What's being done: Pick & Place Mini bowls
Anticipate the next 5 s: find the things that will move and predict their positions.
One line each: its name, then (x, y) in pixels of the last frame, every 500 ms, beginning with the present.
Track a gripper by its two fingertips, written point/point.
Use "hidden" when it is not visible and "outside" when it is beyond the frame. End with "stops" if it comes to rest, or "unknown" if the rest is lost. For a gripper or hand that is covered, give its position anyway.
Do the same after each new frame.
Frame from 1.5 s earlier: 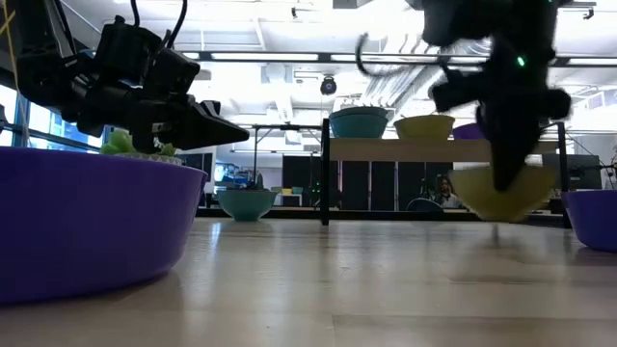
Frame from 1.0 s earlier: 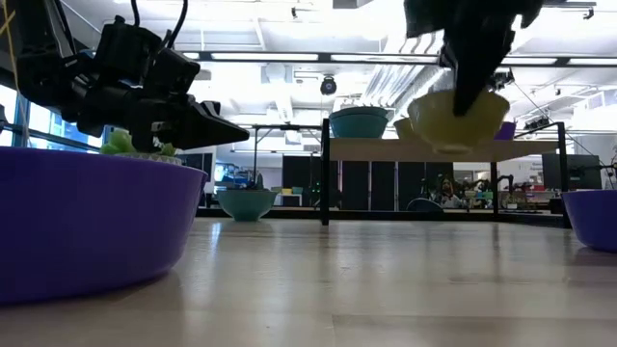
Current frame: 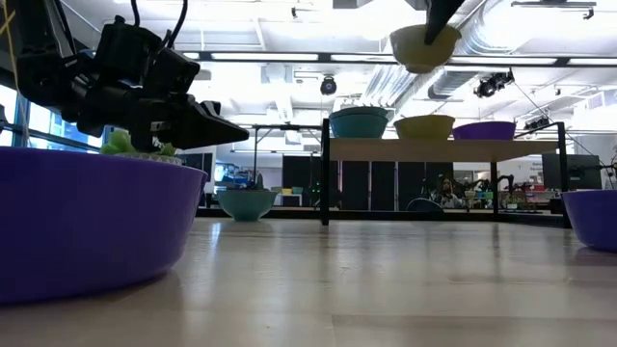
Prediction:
yellow mini bowl: (425, 47) (424, 68) (422, 90) (420, 111) (422, 116) (423, 120) stops
robot's right gripper: (429, 46)/(428, 46) (431, 86)/(430, 86) (428, 102)/(428, 102) (425, 112)/(425, 112) (428, 113)/(428, 113) (428, 113)/(426, 113) (430, 107)/(429, 107) (427, 107)/(427, 107) (425, 108)/(424, 108) (427, 116)/(426, 117) (420, 106)/(420, 106)

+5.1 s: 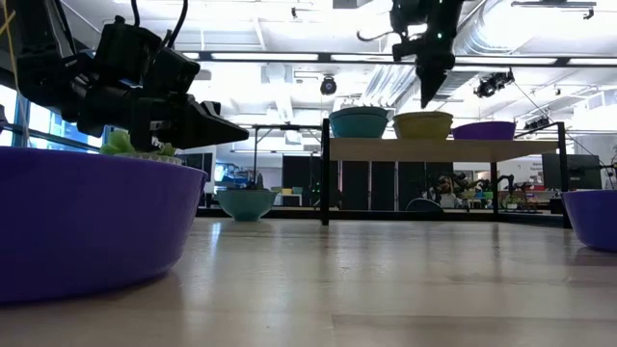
purple mini bowl: (614, 221) (614, 221) (614, 221) (614, 221) (614, 221) (614, 221) (614, 221) (614, 221) (614, 221) (595, 220) (527, 157)
robot's right gripper: (422, 109)/(422, 109) (417, 137)/(417, 137) (421, 134)/(421, 134) (421, 113)/(421, 113) (412, 73)/(412, 73) (472, 111)/(472, 111) (596, 133)/(590, 138) outside outside outside (533, 121)/(532, 122)

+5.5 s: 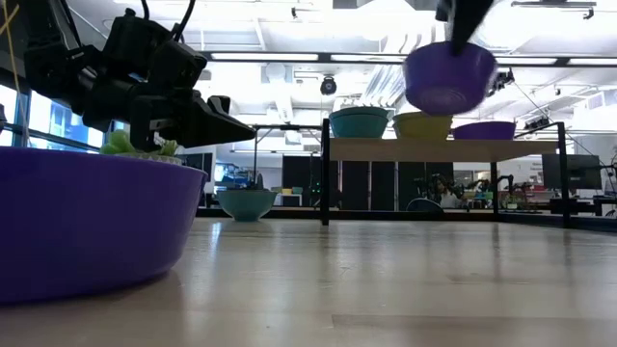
purple mini bowl: (449, 78) (429, 49) (454, 65) (473, 89) (488, 110) (487, 118) (486, 129) stops
robot's left gripper: (253, 135)/(253, 135) (253, 135)/(253, 135) (252, 136)/(252, 136) (253, 135)/(253, 135) (253, 135)/(253, 135) (253, 135)/(253, 135) (253, 135)/(253, 135) (253, 135)/(253, 135) (263, 126)/(263, 126) (250, 113)/(250, 113) (135, 123)/(125, 119)
robot's right gripper: (454, 57)/(454, 58) (429, 33)/(429, 33) (448, 52)/(448, 52) (500, 91)/(500, 91) (483, 106)/(483, 106) (484, 109)/(484, 109) (482, 106)/(483, 108) (465, 48)/(465, 48) (440, 63)/(440, 64) (446, 62)/(446, 62) (449, 56)/(449, 56)

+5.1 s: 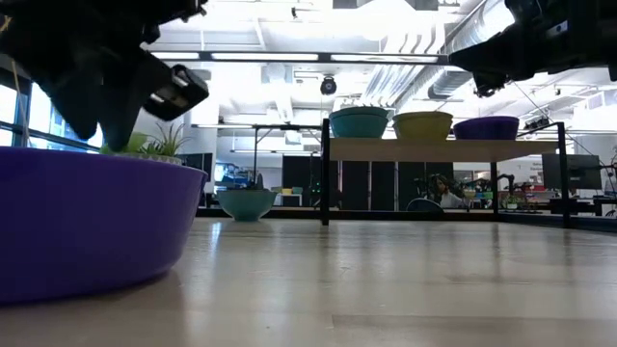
purple mini bowl: (66, 224) (66, 224) (34, 178) (270, 174) (337, 132) (327, 175) (319, 199) (319, 208) (326, 211) (329, 212) (356, 214)
robot's left gripper: (116, 142)/(90, 132) (117, 185)/(72, 169) (93, 215)/(91, 214) (306, 160)/(306, 160) (349, 136)/(349, 136) (340, 171)/(340, 171) (344, 181)/(342, 180) (330, 151)/(328, 151) (314, 129)/(314, 129) (267, 188)/(267, 188) (290, 203)/(290, 203)
robot's right gripper: (449, 57)/(449, 57) (450, 57)/(449, 57) (450, 57)/(449, 57) (449, 57)/(449, 57) (458, 62)/(456, 63) (461, 77)/(457, 79) (461, 78)/(457, 79) (459, 61)/(457, 62) (452, 53)/(452, 53) (434, 73)/(434, 73) (432, 77)/(432, 77)

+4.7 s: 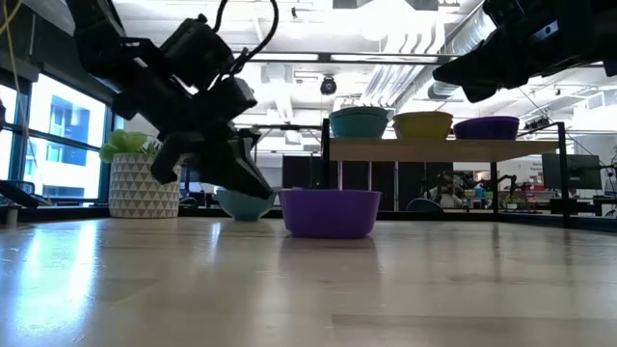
purple mini bowl: (330, 213) (373, 214) (382, 214) (382, 214) (382, 214) (379, 214) (378, 208) (389, 140) (422, 57) (477, 73) (482, 93)
robot's left gripper: (270, 195)/(270, 195) (302, 199)/(302, 199) (310, 154)/(310, 154) (277, 140)/(277, 140) stops
robot's right gripper: (433, 73)/(433, 73) (435, 77)/(435, 77) (426, 94)/(421, 99) (414, 127)/(403, 131) (418, 192)/(404, 188) (414, 210)/(404, 206) (403, 209)/(401, 208) (401, 131)/(401, 131) (427, 30)/(427, 30) (469, 62)/(469, 62) (479, 95)/(479, 95)

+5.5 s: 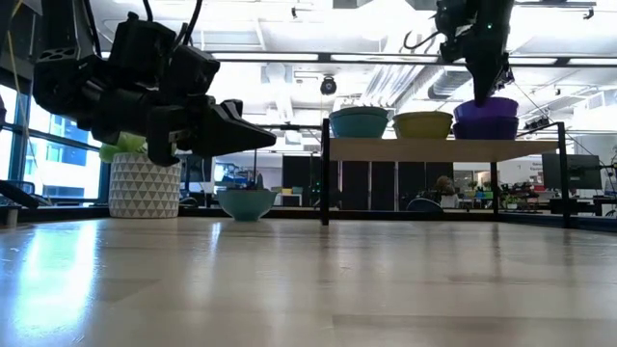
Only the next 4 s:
purple mini bowl: (486, 113) (486, 123) stops
robot's left gripper: (274, 142)/(274, 142) (274, 142)/(274, 142) (275, 136)/(275, 136) (279, 112)/(279, 112) (273, 128)/(273, 128) (267, 126)/(264, 128) (247, 147)/(239, 153) (250, 175)/(240, 185) (242, 194)/(234, 204)
robot's right gripper: (478, 107)/(478, 107) (472, 104)/(474, 106) (468, 83)/(468, 83) (445, 63)/(445, 63) (449, 58)/(449, 58) (456, 57)/(456, 57) stops

